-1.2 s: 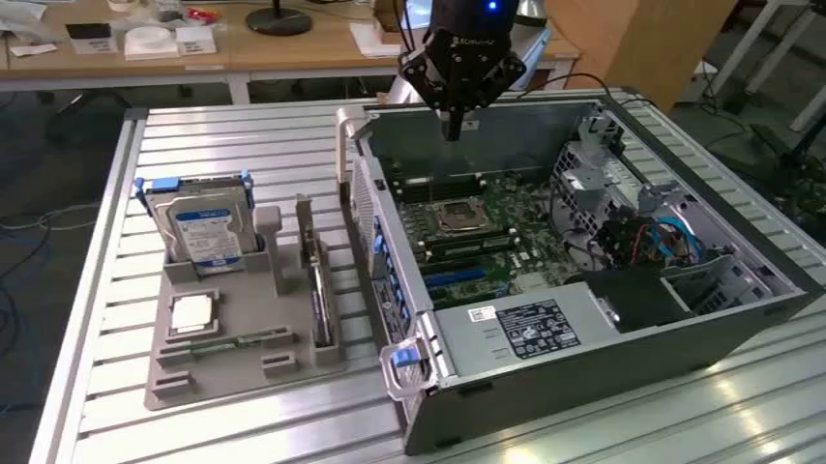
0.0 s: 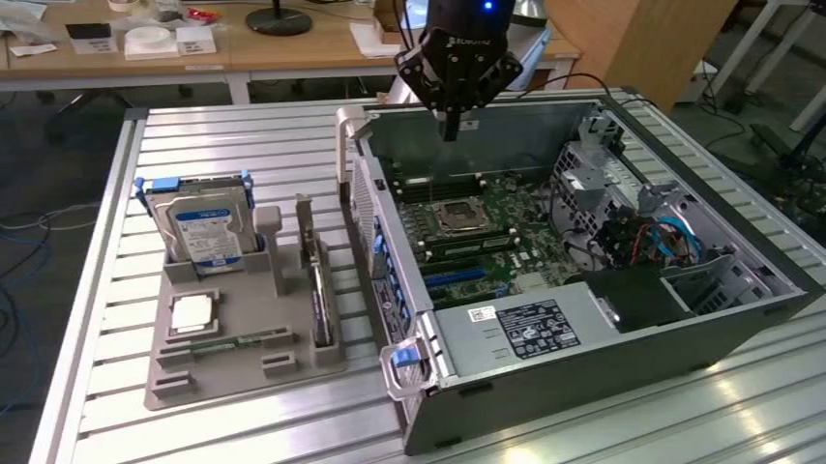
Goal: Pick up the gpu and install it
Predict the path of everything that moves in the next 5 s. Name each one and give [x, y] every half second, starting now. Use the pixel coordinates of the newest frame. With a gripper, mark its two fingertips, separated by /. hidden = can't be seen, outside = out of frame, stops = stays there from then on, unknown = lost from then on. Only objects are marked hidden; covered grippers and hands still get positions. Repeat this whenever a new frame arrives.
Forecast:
gripper: [446, 136]/[445, 136] [443, 136]/[443, 136] [439, 136]/[439, 136] [435, 137]/[435, 137] [430, 137]/[430, 137] [424, 138]/[424, 138] [416, 139]/[416, 139] [407, 140]/[407, 140] [399, 141]/[398, 141] [390, 142]/[390, 142] [383, 142]/[383, 143]

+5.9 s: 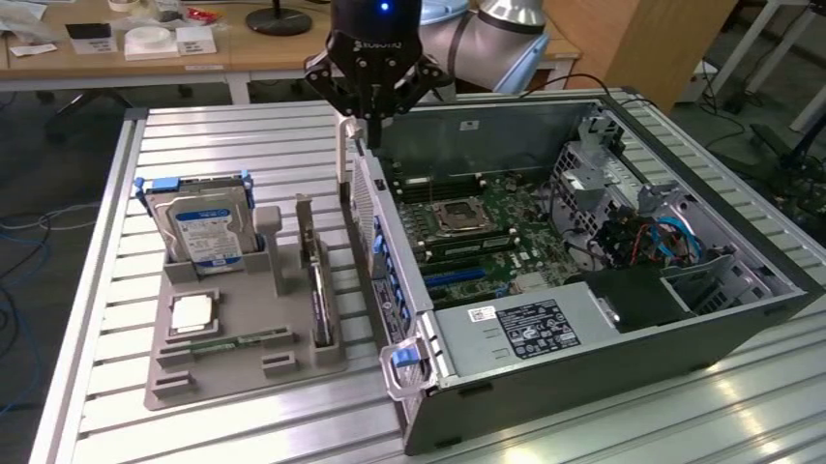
gripper: [372, 144]/[371, 144] [365, 144]/[365, 144] [361, 145]/[360, 145] [355, 146]/[355, 146] [349, 146]/[349, 146] [344, 147]/[344, 147] [339, 147]/[339, 147] [333, 148]/[333, 148] [329, 148]/[328, 148] [324, 149]/[323, 149] [319, 150]/[318, 150]

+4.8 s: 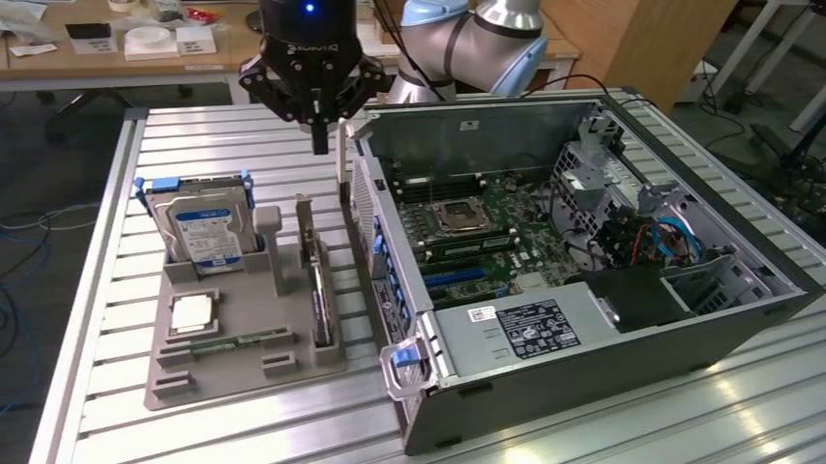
gripper: [320, 149]/[320, 149] [317, 150]/[317, 150] [312, 151]/[311, 151] [308, 152]/[307, 152] [305, 157]/[304, 157] [305, 163]/[304, 163] [305, 170]/[304, 170] [305, 175]/[304, 175] stops

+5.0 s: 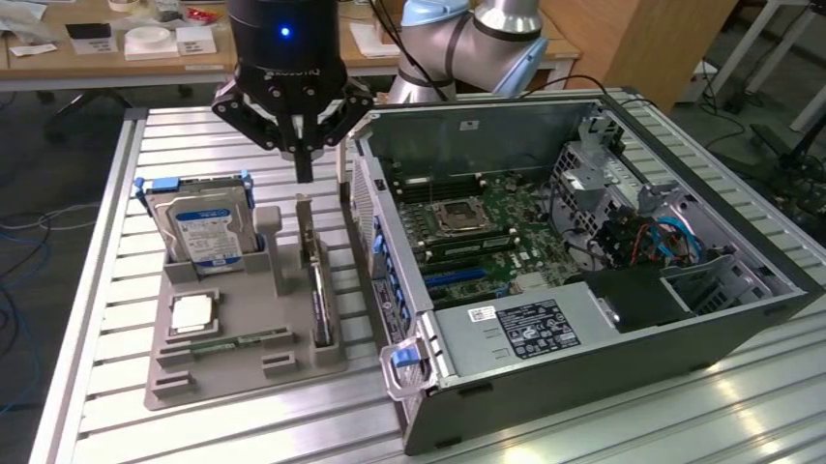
gripper: [305, 177]/[304, 178] [305, 179]/[305, 179] [305, 180]/[305, 180] [306, 180]/[305, 180] [306, 181]/[305, 181] [306, 184]/[305, 184] [307, 188]/[306, 188] [306, 190]/[306, 190] [304, 192]/[304, 192] [303, 196]/[302, 196] [303, 199]/[302, 199]

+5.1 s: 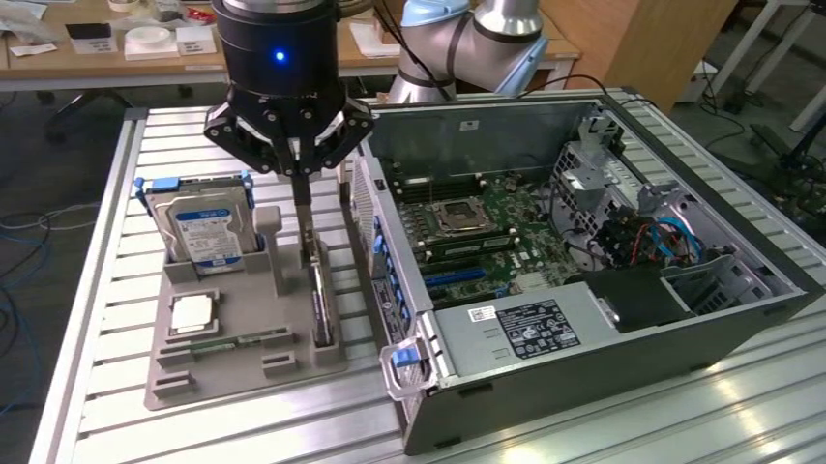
gripper: [303, 199]/[302, 199] [303, 199]/[302, 199] [303, 199]/[302, 199] [304, 199]/[301, 200] [314, 198]/[291, 200] [320, 198]/[285, 201] [320, 204]/[285, 206] [321, 210]/[286, 213] [321, 216]/[287, 219] stops

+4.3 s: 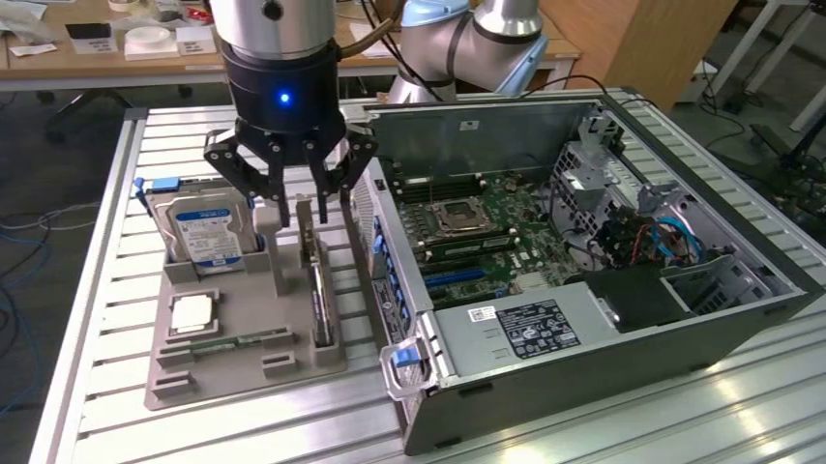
gripper: [321, 218]/[288, 221] [322, 220]/[288, 223] [322, 221]/[288, 224] [322, 223]/[288, 226] [322, 228]/[289, 231] [322, 232]/[290, 235] stops

